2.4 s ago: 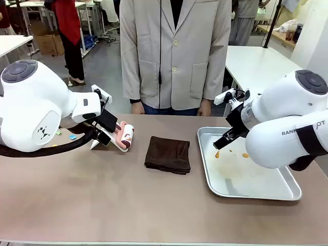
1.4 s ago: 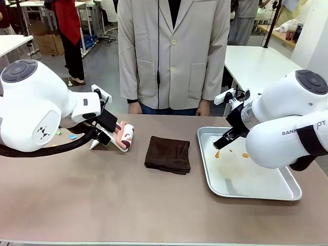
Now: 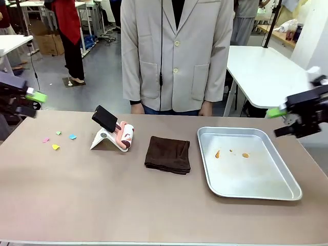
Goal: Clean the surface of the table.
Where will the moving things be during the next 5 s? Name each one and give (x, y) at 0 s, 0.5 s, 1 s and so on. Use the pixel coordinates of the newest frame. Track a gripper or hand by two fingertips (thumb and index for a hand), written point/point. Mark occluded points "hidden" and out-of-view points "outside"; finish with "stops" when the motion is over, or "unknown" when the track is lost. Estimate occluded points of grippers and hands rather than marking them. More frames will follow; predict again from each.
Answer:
robot's left gripper: (38, 102)/(31, 116) outside outside outside (36, 86)/(29, 102) (78, 93)/(63, 103) (102, 109)/(85, 117) (98, 110)/(80, 119) (99, 111)/(81, 119) (109, 110)/(92, 119) (115, 113)/(98, 122)
robot's right gripper: (278, 133)/(273, 113) (315, 131)/(320, 104) (314, 135)/(318, 109) (311, 135)/(313, 110) (272, 111)/(260, 90) (221, 121)/(200, 110) (196, 148)/(173, 141) (195, 150)/(172, 143) (194, 149)/(172, 141) (190, 152)/(168, 143) (191, 153)/(170, 146)

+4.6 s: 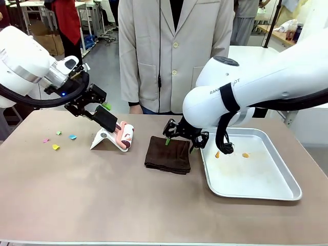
pink lint roller with black handle: (115, 128) (115, 128) (115, 128) (115, 128) (115, 128) (117, 128) (117, 126) (118, 115) (99, 103) (47, 93) (9, 111)
dark brown cloth: (168, 155) (168, 155) (168, 155) (168, 155) (168, 155) (167, 154) (167, 154) (168, 152) (180, 143) (214, 141) (263, 138)
robot's left gripper: (111, 110)/(95, 119) (116, 113)/(99, 122) (115, 113)/(99, 122) (115, 118)/(104, 124) (112, 121)/(107, 123) (112, 120)/(108, 122) (112, 120)/(108, 122) (114, 108)/(110, 111) (93, 96)/(91, 101) (31, 85)/(32, 91) outside
robot's right gripper: (189, 152)/(167, 143) (192, 154)/(170, 147) (188, 154)/(166, 149) (186, 156)/(168, 152) (179, 156)/(176, 155) (177, 155)/(174, 154) (177, 155)/(174, 154) (174, 150)/(172, 149) (178, 133)/(177, 131) (219, 133)/(218, 131) (273, 128)/(274, 125)

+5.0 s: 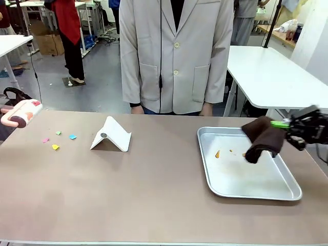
pink lint roller with black handle: (9, 111) (9, 108) (8, 109) (8, 109) (8, 109) (8, 109) (9, 110) (14, 113) (20, 126) (21, 130) (25, 130)
dark brown cloth: (263, 138) (270, 137) (274, 137) stops
hand on the left: (142, 116)/(138, 121) (143, 116)/(139, 121) (143, 116)/(139, 121) (129, 111)/(121, 116) (94, 97)/(77, 104) (92, 99)/(75, 105) (92, 98)/(75, 105) (91, 98)/(74, 104) (91, 98)/(74, 105) (89, 99)/(72, 106) (97, 101)/(84, 107)
hand on the right: (200, 116)/(204, 121) (201, 116)/(205, 121) (200, 116)/(204, 121) (199, 116)/(203, 121) (198, 117)/(202, 121) (199, 117)/(203, 121) (198, 117)/(202, 121) (197, 116)/(201, 121) (196, 116)/(200, 121) (193, 116)/(197, 121) (190, 117)/(194, 121)
robot's left gripper: outside outside outside outside outside outside outside outside (5, 123)/(3, 127) (6, 127)/(3, 130) (10, 127)/(7, 131)
robot's right gripper: (273, 128)/(274, 125) (278, 127)/(279, 124) (281, 127)/(282, 125) stops

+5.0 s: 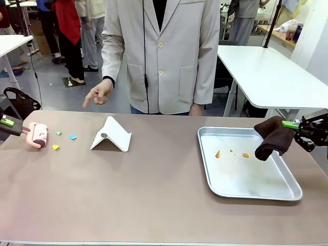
pink lint roller with black handle: (25, 130) (40, 128) (55, 127) (64, 126) (60, 124) (39, 107) (23, 113) (8, 119) (2, 122) (9, 128) (18, 133)
green paper scrap: (58, 133) hidden hidden (80, 121) (79, 120) (63, 101) (42, 106) (22, 112) (16, 115) (28, 121) (39, 128)
blue paper scrap: (73, 137) (73, 137) (73, 137) (74, 141) (72, 140) (56, 122) (33, 129) (11, 135) (4, 139) (14, 144) (27, 150)
hand on the left: (97, 101)/(84, 107) (124, 113)/(119, 119) (127, 118)/(124, 124) outside (134, 118)/(130, 123) (143, 116)/(139, 121) stops
hand on the right: (190, 117)/(194, 121) (191, 116)/(195, 121) (197, 117)/(201, 122) (200, 120)/(204, 124) (200, 117)/(204, 122) (202, 117)/(206, 122) stops
robot's left gripper: (10, 127)/(7, 131) (28, 126)/(25, 130) (46, 125)/(43, 129) (55, 125)/(52, 129) (51, 125)/(49, 129) (18, 101)/(17, 106) outside outside outside outside (2, 138)/(1, 143)

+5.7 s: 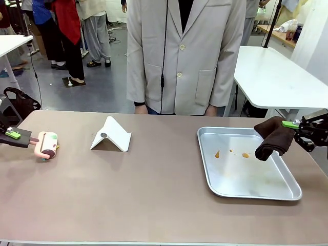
pink lint roller with black handle: (31, 141) (34, 141) (43, 140) (53, 138) (53, 135) (31, 131) (5, 127) (6, 127) (6, 127) (7, 126) (11, 124)
pink paper scrap: hidden hidden hidden (72, 139) (69, 136) (43, 130) (10, 123) (12, 123) (12, 122) (13, 122) (18, 121)
blue paper scrap: (44, 159) hidden (61, 146) (73, 146) (74, 143) (47, 137) (13, 129) (15, 129) (15, 129) (16, 128) (21, 128)
yellow paper scrap: (55, 147) hidden hidden (70, 142) (68, 140) hidden hidden hidden hidden hidden hidden
robot's left gripper: (15, 141)/(13, 145) (18, 141)/(15, 145) (30, 139)/(28, 143) (41, 137)/(38, 141) (42, 135)/(39, 140) (3, 115)/(4, 121) outside outside outside outside outside

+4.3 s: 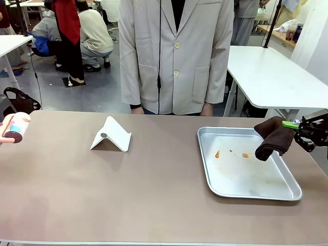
pink lint roller with black handle: (6, 127) (8, 126) (14, 122) (13, 125) stops
dark brown cloth: (274, 137) (273, 138) (268, 134) (271, 142) (274, 151) (258, 155) (239, 155) (224, 158) (220, 158) (226, 156) (234, 155)
pink paper scrap: (12, 122) (14, 122) (25, 119) stops
blue paper scrap: (15, 129) (17, 128) (26, 127) stops
robot's right gripper: (281, 127)/(282, 125) (279, 128)/(280, 125) (272, 126)/(272, 124) (274, 134)/(273, 132) (276, 141)/(273, 140) (251, 144)/(249, 143) (227, 152)/(225, 151) (213, 156)/(211, 155) (208, 156)/(206, 155) (219, 153)/(217, 152) (228, 152)/(226, 151)

